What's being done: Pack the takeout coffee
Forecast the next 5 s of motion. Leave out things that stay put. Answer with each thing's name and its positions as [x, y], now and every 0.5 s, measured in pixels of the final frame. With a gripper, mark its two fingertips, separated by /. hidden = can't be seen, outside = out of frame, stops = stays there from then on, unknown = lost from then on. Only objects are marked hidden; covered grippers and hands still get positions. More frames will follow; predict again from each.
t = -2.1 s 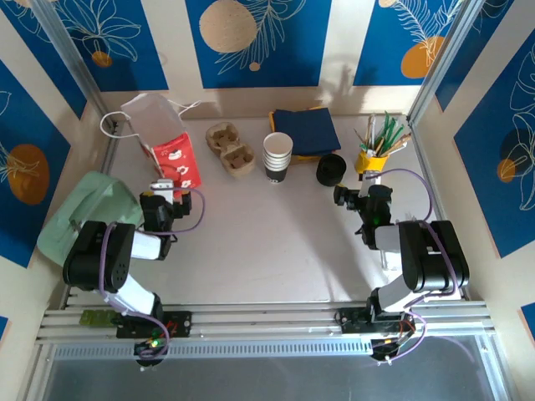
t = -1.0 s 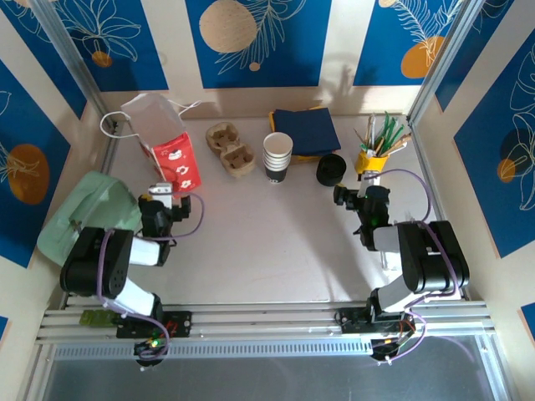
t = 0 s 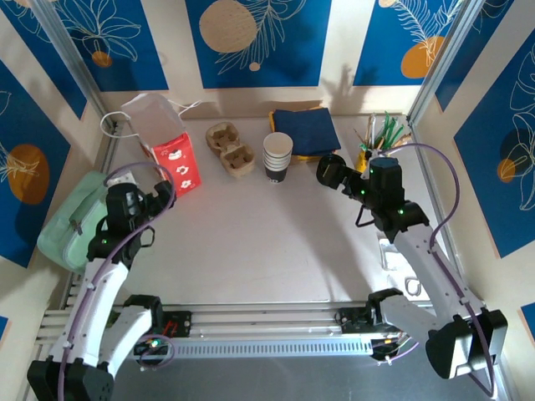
green paper cup: [278, 151] [278, 151] [278, 151] [278, 151] [278, 151] [278, 151] [278, 151] [278, 146] [275, 152] [269, 167] [279, 219]
robot's left gripper: [136, 200]/[164, 186] [154, 210]/[182, 201] [157, 213]/[185, 205] [157, 213]/[185, 205] [158, 218]/[185, 209] [158, 216]/[185, 207] [158, 216]/[185, 206] [159, 216]/[185, 206] [158, 216]/[184, 206] [161, 218]/[185, 208] [186, 228]/[208, 223]
robot's right gripper: [332, 172]/[358, 182] [296, 155]/[321, 161] [279, 142]/[295, 143] [286, 138]/[301, 139] [289, 142]/[300, 143] [291, 142]/[297, 143] [292, 145]/[295, 145] [293, 138]/[294, 138] [295, 122]/[296, 122] [288, 145]/[288, 144] [295, 207]/[295, 207]

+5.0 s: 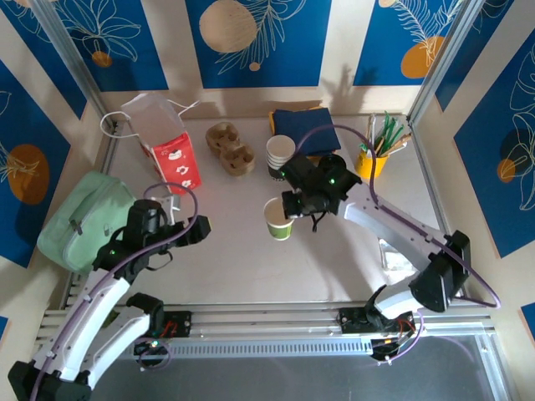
green paper cup: [279, 219] [278, 228] [275, 232] stops
robot's left gripper: [186, 228]/[208, 223] [204, 226]/[225, 224] [206, 223]/[228, 222] [206, 223]/[228, 222] [205, 223]/[227, 221] [202, 222]/[224, 220] stops
robot's right gripper: [295, 206]/[295, 206] [295, 218]/[295, 218] [290, 221]/[290, 221] [287, 225]/[289, 225] [287, 216]/[299, 214] [325, 177]/[343, 180] [336, 168]/[352, 174] [338, 170]/[351, 176] [338, 168]/[350, 174] [340, 171]/[349, 176] [339, 169]/[346, 172]

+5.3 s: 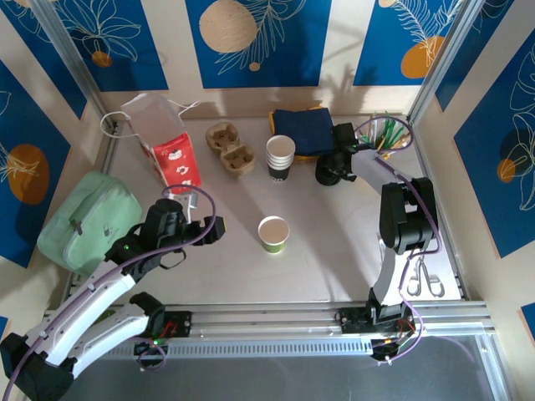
black coffee lid: [330, 166] [329, 166] [330, 160] [316, 165] [294, 179] [274, 194] [265, 200] [264, 199] [255, 204] [241, 207] [239, 207]
robot's left gripper: [199, 224]/[222, 223] [199, 224]/[222, 223] [198, 224]/[221, 222] [214, 212]/[235, 210] [233, 201]/[250, 196] [247, 205]/[260, 199] [255, 200]/[261, 197] [257, 200]/[261, 198] [247, 206]/[251, 203] [228, 209]/[231, 205] [230, 214]/[232, 209]
robot's right gripper: [338, 168]/[345, 172] [340, 169]/[343, 170] [341, 166]/[344, 167] [335, 167]/[338, 168] [295, 191]/[298, 191] [281, 199]/[284, 199] [278, 198]/[281, 198] [276, 197]/[283, 196] [277, 193]/[299, 182] [270, 212]/[285, 183] [263, 216]/[268, 195]

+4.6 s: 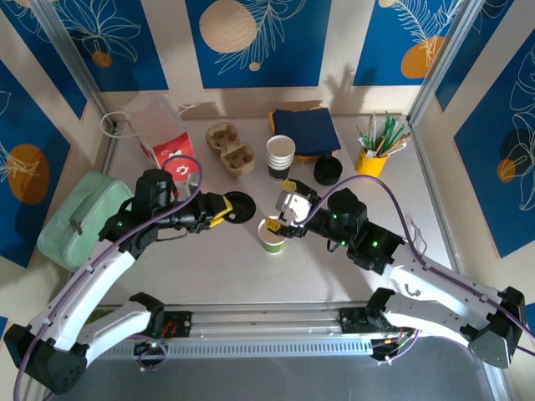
black coffee lid: [238, 207] [239, 207] [239, 208] [238, 210] [239, 211] [239, 212] [239, 213] [239, 213] [239, 218] [240, 227] [246, 221]
robot's left gripper: [228, 211]/[231, 206] [230, 213]/[232, 209] [231, 216]/[233, 213] [230, 218]/[232, 214] [230, 218]/[232, 215] [230, 219]/[232, 216] [230, 220]/[232, 217] [230, 221]/[232, 217] [230, 221]/[233, 217] [223, 215]/[232, 203] [191, 204]/[205, 194]
robot's right gripper: [268, 215]/[280, 187] [261, 217]/[266, 197] [262, 220]/[263, 202] [262, 220]/[260, 204] [258, 214]/[255, 200] [257, 214]/[254, 203] [257, 215]/[253, 207] [256, 214]/[253, 208] [255, 213]/[254, 210] [257, 223]/[257, 222] [260, 226]/[260, 226]

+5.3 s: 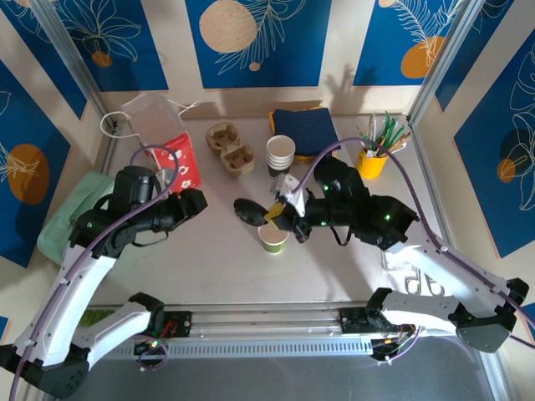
black coffee lid: [252, 212] [280, 203] [288, 218] [284, 222] [281, 226] [279, 228] [278, 229] [278, 230] [276, 229] stops
robot's left gripper: [191, 211]/[206, 201] [200, 215]/[214, 207] [213, 211]/[225, 205] [219, 214]/[231, 208] [222, 214]/[234, 208] [224, 216]/[236, 210] stops
robot's right gripper: [269, 215]/[269, 215] [295, 206]/[295, 206] [302, 218]/[302, 219] [294, 225]/[294, 225] [291, 228]/[291, 228] [291, 228]/[292, 229] [290, 228]/[295, 232] [289, 230]/[295, 235] [286, 230]/[294, 235] [281, 229]/[292, 234] [279, 231]/[290, 235]

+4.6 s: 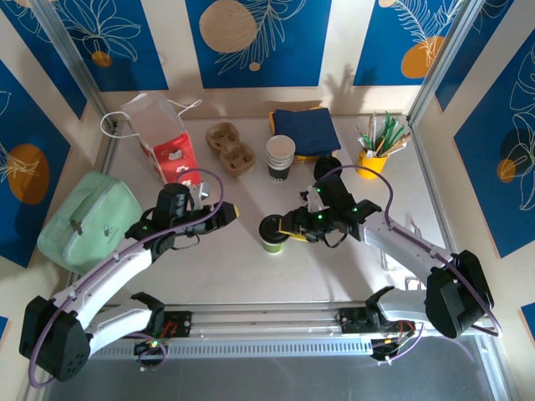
robot's left gripper: [226, 219]/[238, 213] [225, 220]/[237, 214] [233, 224]/[249, 218] [251, 224]/[262, 221] [256, 226]/[266, 225] stops

